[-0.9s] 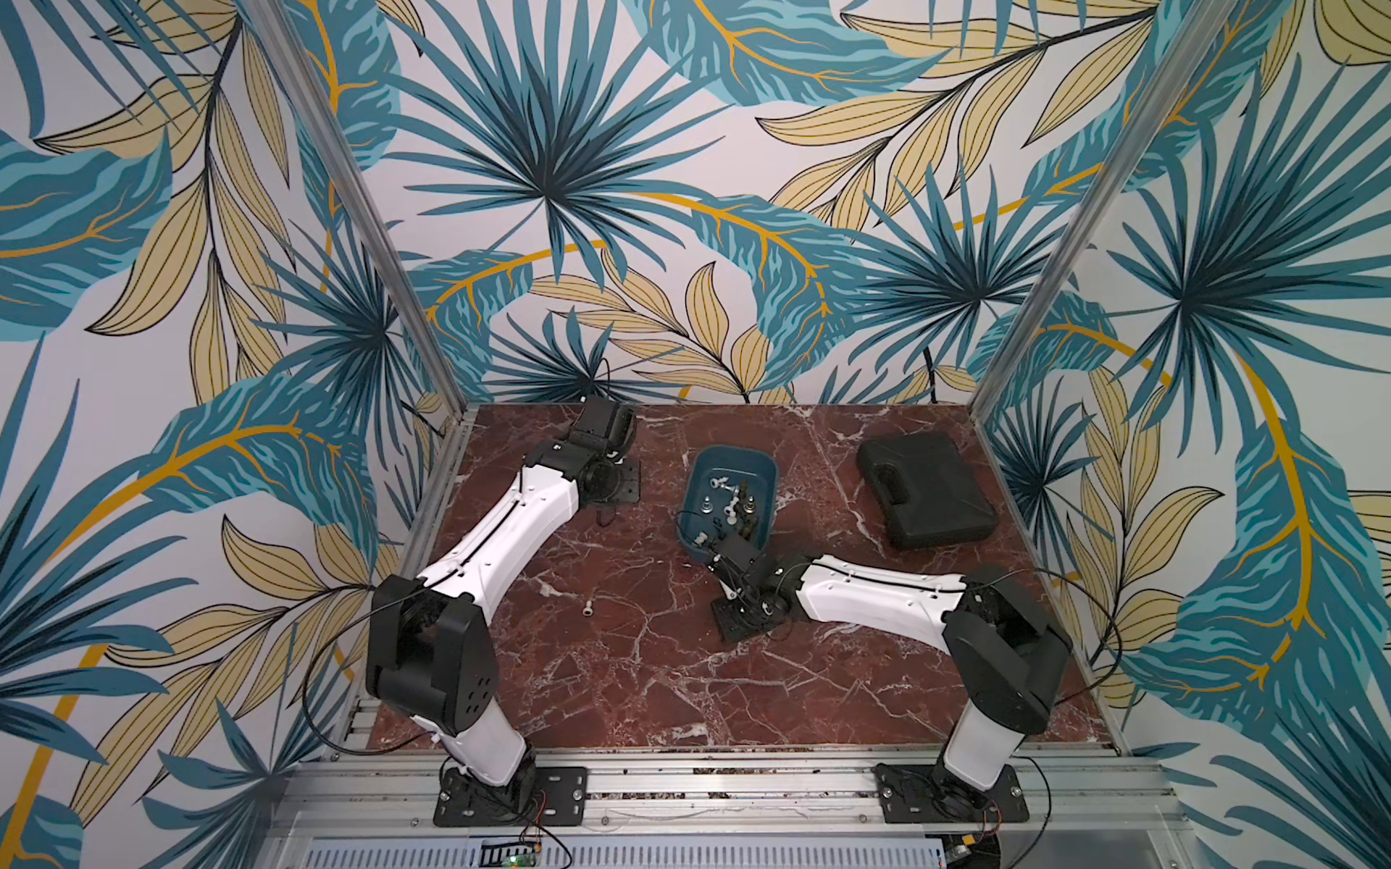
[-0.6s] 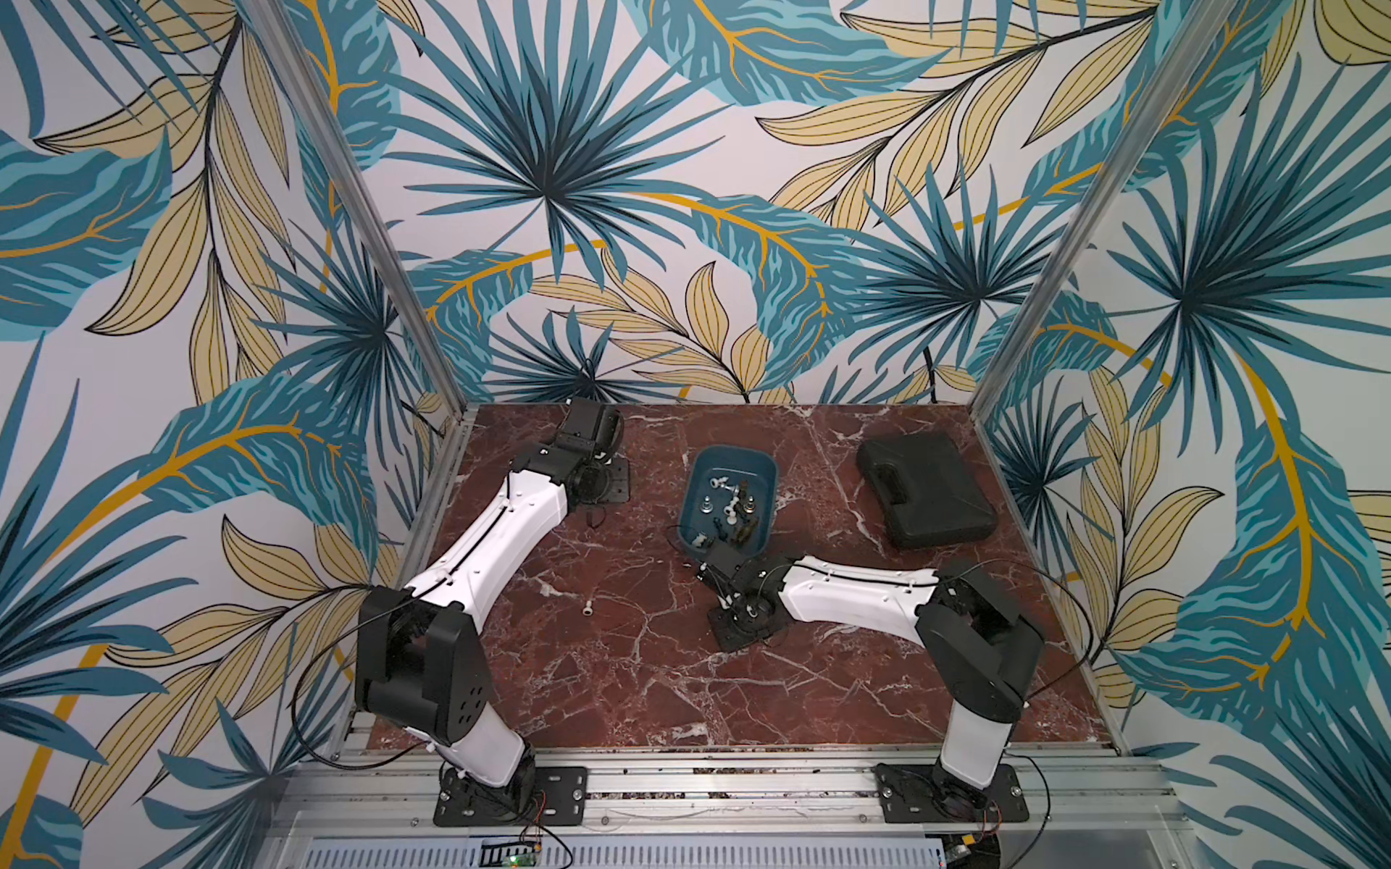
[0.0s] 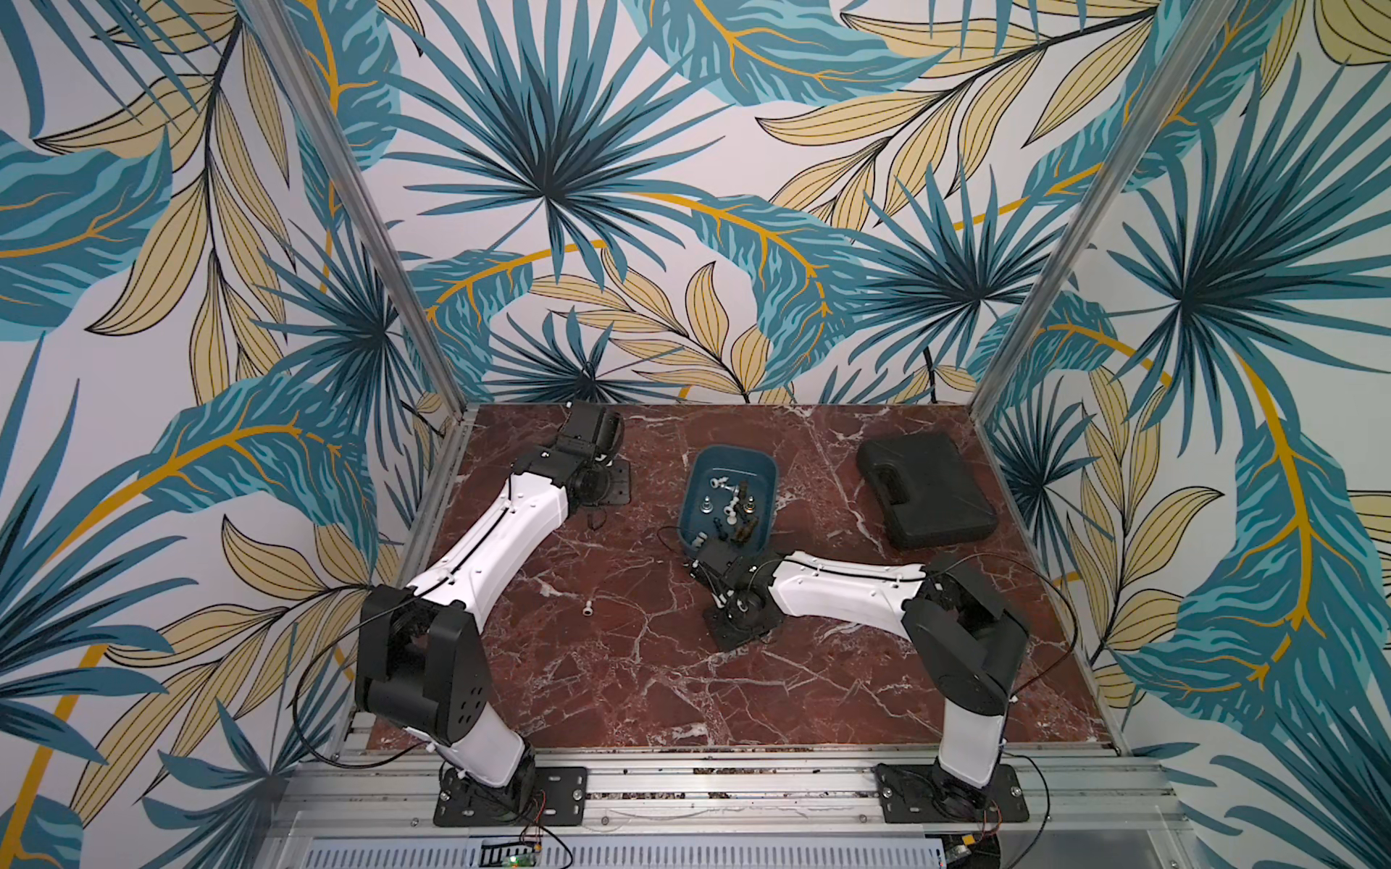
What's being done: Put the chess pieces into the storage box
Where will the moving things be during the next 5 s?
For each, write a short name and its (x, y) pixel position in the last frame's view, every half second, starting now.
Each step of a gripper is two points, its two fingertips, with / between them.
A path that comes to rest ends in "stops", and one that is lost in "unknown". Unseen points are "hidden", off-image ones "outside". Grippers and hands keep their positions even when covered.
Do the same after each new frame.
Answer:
robot's left gripper: (600, 487)/(620, 486) (593, 502)/(613, 500) (574, 600)/(595, 596) (578, 597)/(598, 595) (580, 602)/(598, 600) (587, 608)/(592, 607) (595, 575)/(598, 575) (689, 469)/(691, 469) (693, 490)/(709, 490) (590, 450)/(623, 449) (517, 498)/(552, 494)
robot's right gripper: (721, 640)/(737, 633) (727, 638)/(734, 634) (730, 522)/(739, 519) (726, 511)/(741, 508) (732, 498)/(748, 495) (734, 499)/(750, 496) (739, 497)/(755, 494) (774, 486)/(791, 484) (805, 484)/(822, 484) (902, 484)/(943, 492) (886, 504)/(929, 508)

